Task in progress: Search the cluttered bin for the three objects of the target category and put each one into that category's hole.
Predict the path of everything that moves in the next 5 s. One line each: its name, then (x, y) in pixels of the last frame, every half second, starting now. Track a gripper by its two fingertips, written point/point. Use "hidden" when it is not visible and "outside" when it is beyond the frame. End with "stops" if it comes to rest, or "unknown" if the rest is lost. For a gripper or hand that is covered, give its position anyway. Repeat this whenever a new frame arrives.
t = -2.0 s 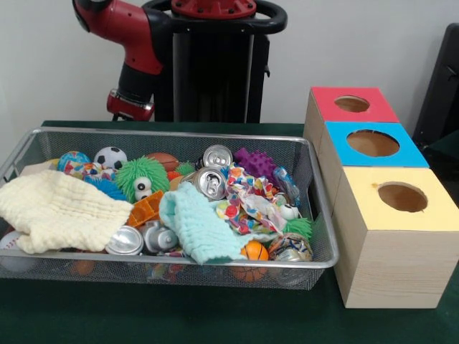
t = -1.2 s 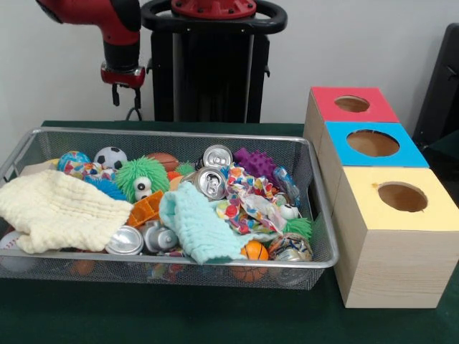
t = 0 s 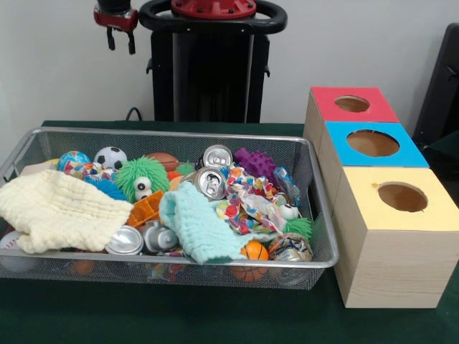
gripper: (128, 52)/(113, 49) (128, 53)/(115, 48) (130, 51)/(118, 45) (132, 48)/(120, 43) (135, 49)/(122, 45) (131, 48)/(117, 45) (121, 44)/(107, 42) (116, 45)/(103, 43) (117, 46)/(103, 44) (123, 56)/(110, 53) (133, 64)/(120, 60)

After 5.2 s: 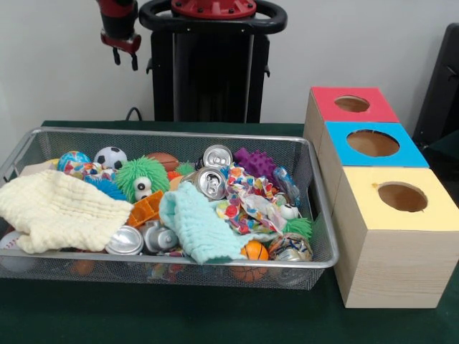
gripper: (133, 67)/(119, 63) (122, 81)/(108, 77) (114, 96)/(99, 91) (108, 106)/(92, 100) (108, 120)/(92, 114) (111, 130)/(94, 124) (115, 140)/(98, 133) (118, 145)/(102, 138) stops

